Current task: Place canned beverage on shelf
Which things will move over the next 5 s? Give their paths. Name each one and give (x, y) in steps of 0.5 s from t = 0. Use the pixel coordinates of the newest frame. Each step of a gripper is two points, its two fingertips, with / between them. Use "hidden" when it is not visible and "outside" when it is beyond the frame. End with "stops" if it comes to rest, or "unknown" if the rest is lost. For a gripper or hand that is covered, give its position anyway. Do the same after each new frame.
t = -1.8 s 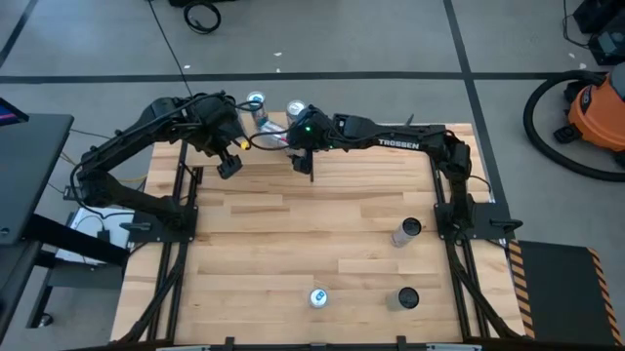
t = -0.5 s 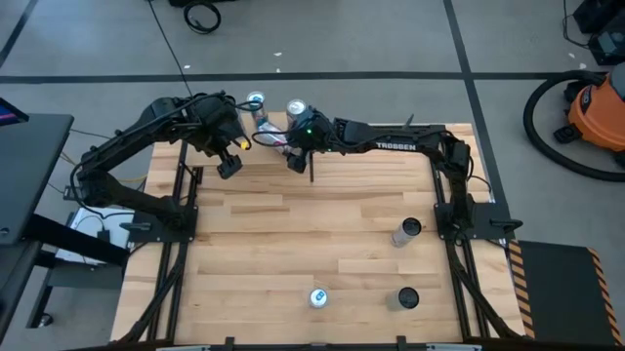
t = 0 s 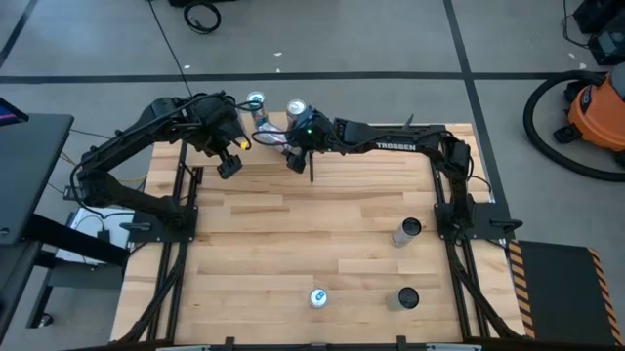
robot's right gripper: (281, 153)/(290, 132) (282, 154)/(291, 134) (283, 152)/(291, 136) (286, 153)/(293, 136) (286, 151)/(293, 133) (285, 144)/(291, 128) (285, 150)/(289, 133) (294, 159)/(299, 134) (290, 154)/(300, 132) stops

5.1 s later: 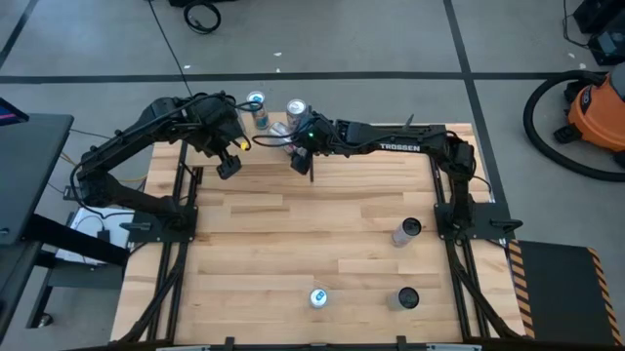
silver Diet Coke can: (284, 138) (285, 139) (287, 135) (293, 138) (293, 146) (293, 150) (295, 149) (294, 142) (293, 139) stops
robot's left gripper: (230, 145)/(241, 166) (230, 145)/(241, 166) (230, 145)/(241, 166) (235, 141)/(246, 163) (255, 138)/(262, 162) (275, 146)/(277, 171) (278, 146)/(280, 171) (278, 139)/(280, 163) (280, 139)/(282, 163) stops
robot's right gripper: (289, 154)/(300, 134) (292, 153)/(301, 137) (297, 151)/(304, 132) (304, 153)/(311, 134) (305, 165)/(310, 146) (305, 165)/(309, 146) (305, 162)/(309, 143) (299, 152)/(304, 132) (294, 144)/(299, 127) stops

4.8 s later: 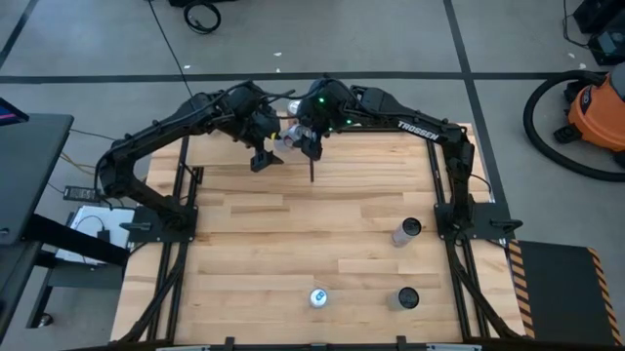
robot's left gripper: (281, 141)/(283, 164) (282, 144)/(283, 167) (275, 145)/(277, 167) (270, 142)/(272, 165) (269, 142)/(271, 165) (268, 142)/(270, 165) (267, 142)/(270, 165) (273, 135)/(276, 157) (284, 136)/(286, 157) (288, 140)/(290, 161) (284, 136)/(288, 156)

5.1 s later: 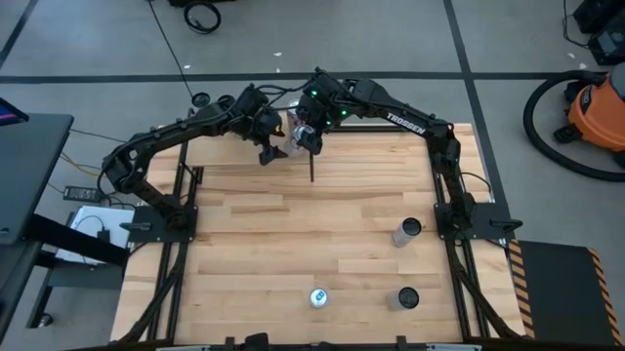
robot's left gripper: (285, 137)/(288, 157) (290, 142)/(291, 163) (290, 144)/(292, 160) (291, 144)/(292, 158) (291, 144)/(293, 158) (290, 145)/(292, 159) (288, 142)/(290, 157) (291, 157)/(291, 173) (285, 152)/(285, 169) (276, 144)/(277, 161) (274, 144)/(275, 162)

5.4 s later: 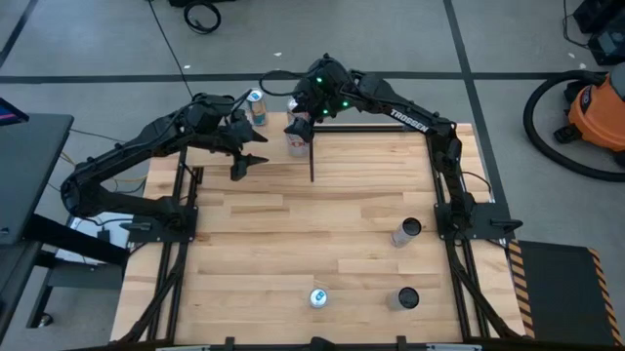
blue and silver Red Bull can: (257, 107) (257, 107) (257, 107) (257, 107) (257, 107) (257, 107) (257, 107) (256, 107) (257, 110) (264, 114) (266, 116)
robot's left gripper: (268, 142)/(269, 160) (255, 110)/(263, 128) (245, 67)/(259, 78) (252, 56)/(265, 66) (251, 67)/(264, 76) (250, 77)/(263, 86) (247, 77)/(260, 86) (245, 80)/(254, 86) (243, 85)/(250, 90) (253, 93)/(261, 99) (249, 88)/(256, 93)
robot's right gripper: (284, 131)/(292, 113) (288, 132)/(296, 113) (295, 124)/(302, 104) (297, 125)/(304, 105) (300, 128)/(308, 109) stops

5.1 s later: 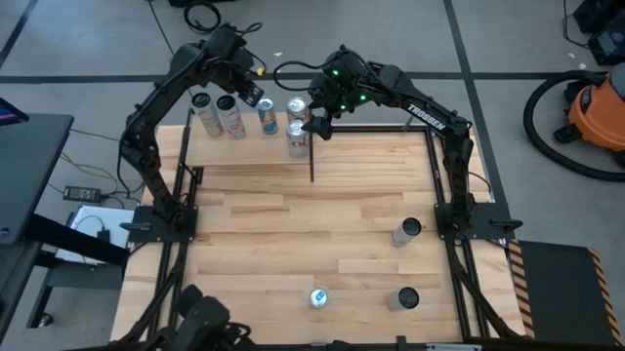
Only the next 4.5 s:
robot's left gripper: (246, 87)/(254, 93) (231, 86)/(239, 92) (227, 90)/(235, 96) (220, 87)/(229, 93) (216, 94)/(225, 99) (223, 98)/(231, 104) stops

